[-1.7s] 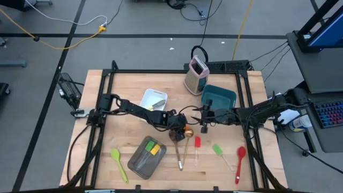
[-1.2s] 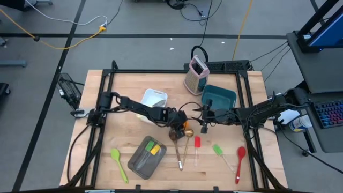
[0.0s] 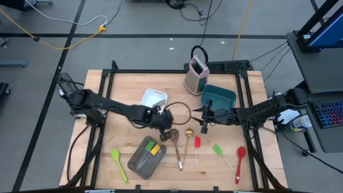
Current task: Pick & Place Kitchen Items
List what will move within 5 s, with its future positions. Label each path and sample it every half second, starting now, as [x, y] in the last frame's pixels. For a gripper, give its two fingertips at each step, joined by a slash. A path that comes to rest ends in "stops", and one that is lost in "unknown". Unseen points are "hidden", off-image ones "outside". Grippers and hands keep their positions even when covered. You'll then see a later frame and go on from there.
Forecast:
robot's left gripper: [168, 124]/[168, 124] [155, 143]/[155, 143] [142, 152]/[142, 152] [139, 157]/[139, 157] [136, 164]/[137, 164] [138, 155]/[139, 156] [140, 151]/[142, 153] [146, 145]/[148, 147] [154, 137]/[155, 140] [161, 135]/[161, 138] [165, 132]/[165, 134]
robot's right gripper: [191, 117]/[192, 111] [191, 117]/[192, 110] [190, 115]/[191, 109] [189, 114]/[190, 108] [189, 114]/[190, 108] [189, 115]/[190, 108] [189, 115]/[190, 108] [189, 117]/[190, 111] [192, 134]/[191, 128] [195, 146]/[194, 140] [193, 137]/[193, 132]

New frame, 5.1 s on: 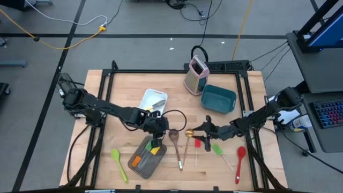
green silicone brush: [223, 157] [223, 157] [223, 157] [223, 157] [221, 152] [218, 148] [198, 135] [177, 127] [168, 127] stops
robot's left gripper: [165, 131]/[165, 133] [165, 124]/[166, 126] [164, 121]/[164, 124] [164, 121]/[164, 123] [164, 121]/[164, 123] [159, 123]/[160, 125] [158, 123]/[158, 125] [165, 129]/[166, 132] [169, 123]/[170, 126] stops
robot's right gripper: [192, 136]/[192, 130] [192, 140]/[192, 135] [214, 153]/[218, 151] [215, 151]/[221, 147] [216, 148]/[219, 146] [212, 142]/[212, 142] [191, 129]/[191, 129] [181, 119]/[181, 118] [174, 119]/[174, 118] stops

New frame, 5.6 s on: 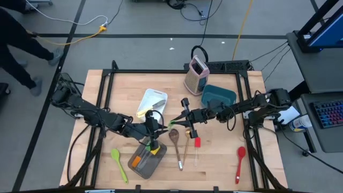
robot's left gripper: [168, 127]/[168, 130] [169, 127]/[170, 130] [172, 124]/[173, 127] [172, 126]/[172, 127] [171, 127]/[171, 127] [171, 125]/[171, 125] [171, 125]/[171, 125] [172, 124]/[172, 124] [171, 124]/[171, 125] [170, 124]/[170, 125] [166, 137]/[166, 137]
robot's right gripper: [172, 122]/[171, 121] [171, 118]/[171, 117] [172, 117]/[171, 117] [171, 119]/[171, 116] [172, 119]/[172, 114] [171, 117]/[171, 117] [170, 119]/[170, 119] [169, 116]/[169, 116] stops

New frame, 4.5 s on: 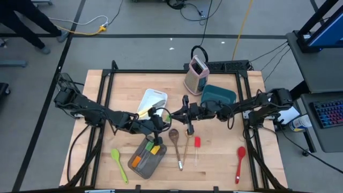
green silicone brush: [163, 124] [161, 132] [148, 144] [145, 151] [144, 155] stops
robot's left gripper: [170, 124]/[170, 125] [166, 137]/[166, 137] [148, 153]/[148, 153] [144, 161]/[145, 162] [141, 165]/[142, 167] [140, 163]/[142, 165] [149, 152]/[151, 154] [158, 144]/[159, 147] [163, 138]/[164, 141] stops
robot's right gripper: [169, 116]/[169, 115] [171, 119]/[171, 116] [174, 121]/[174, 118] [174, 121]/[174, 117] [174, 120]/[174, 117] [174, 121]/[174, 117] [174, 121]/[174, 118] [179, 135]/[177, 130] [195, 147]/[192, 142] [198, 150]/[195, 146] [200, 147]/[196, 143]

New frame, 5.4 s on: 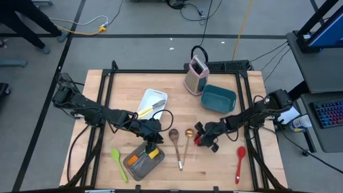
robot's left gripper: [163, 139]/[163, 142] [164, 138]/[164, 141] [164, 138]/[164, 141] [164, 138]/[164, 141] [164, 138]/[164, 141] [164, 138]/[164, 141] [164, 138]/[164, 141] [167, 135]/[167, 137] stops
robot's right gripper: [198, 142]/[195, 137] [196, 138]/[194, 135] [195, 135]/[193, 129] [195, 131]/[196, 126] [194, 133]/[195, 128] [195, 131]/[195, 131] [193, 131]/[193, 131] [194, 132]/[194, 132] [196, 136]/[196, 133] [197, 138]/[198, 133] [199, 137]/[200, 134]

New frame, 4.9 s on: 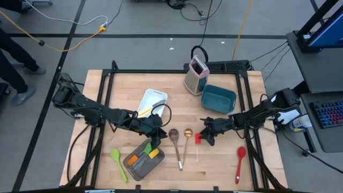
red spatula with clear handle: [197, 147] [197, 147] [197, 147] [197, 147] [197, 149] [196, 152] [196, 154] [196, 157] stops
robot's right gripper: [200, 138]/[201, 134] [199, 136]/[200, 135] [199, 133]/[199, 132] [198, 136]/[199, 133] [202, 141]/[203, 138] [204, 141]/[205, 138] [207, 143]/[208, 140] [208, 145]/[208, 144] [209, 145]/[209, 145] [202, 148]/[201, 145] [205, 153]/[201, 147]

